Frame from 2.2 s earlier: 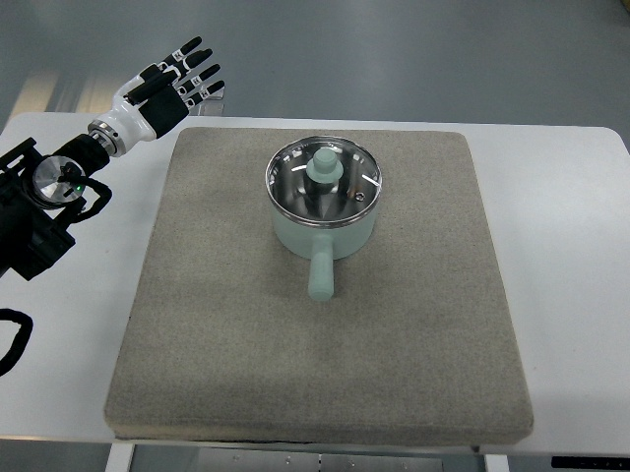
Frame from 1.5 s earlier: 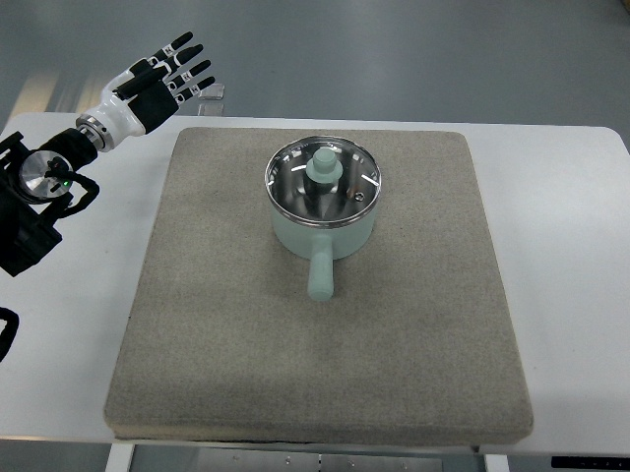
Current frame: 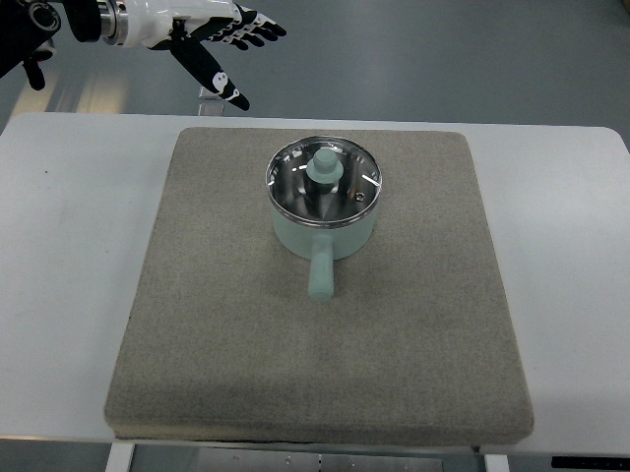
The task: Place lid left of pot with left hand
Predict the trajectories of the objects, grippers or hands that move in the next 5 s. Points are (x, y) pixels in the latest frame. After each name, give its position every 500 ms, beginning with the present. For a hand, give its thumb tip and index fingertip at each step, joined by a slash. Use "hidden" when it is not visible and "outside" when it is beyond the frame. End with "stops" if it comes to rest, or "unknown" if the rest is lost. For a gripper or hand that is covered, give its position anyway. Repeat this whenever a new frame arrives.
glass lid with mint knob: (324, 181) (324, 181) (324, 181) (324, 181) (324, 181) (324, 181) (324, 181) (324, 181) (326, 178) (327, 174) (329, 168)
black and white robot hand: (247, 107)/(285, 33) (273, 149)/(336, 84) (289, 169)/(357, 114) (298, 180)/(366, 132) (303, 186)/(359, 150) (309, 182)/(352, 157) (315, 172)/(349, 155) (312, 173)/(343, 158) (315, 168)/(342, 155) (317, 162)/(341, 151) (318, 155)/(341, 144)

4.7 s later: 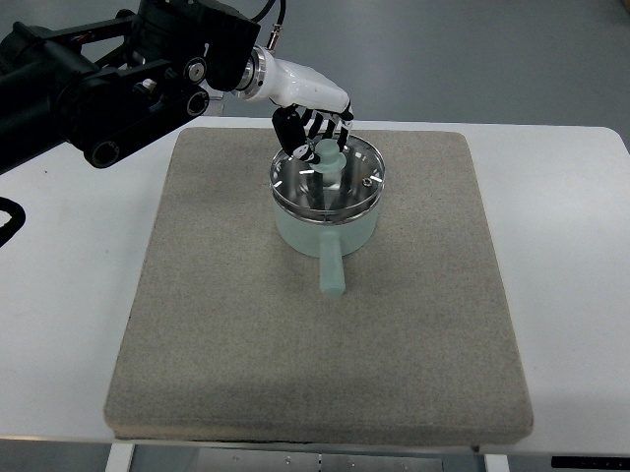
glass lid with mint knob: (328, 173) (330, 165) (328, 150) (242, 112) (193, 154) (203, 177) (212, 193) stops
black and white robot hand: (318, 160)/(341, 149) (318, 151)/(341, 140) (317, 137)/(339, 126) (232, 101)/(253, 88) (185, 146)/(204, 132) (194, 171)/(212, 157) (196, 189)/(234, 150) (212, 151)/(229, 77) (203, 87)/(187, 28) (192, 71)/(177, 24) (181, 64)/(173, 27)

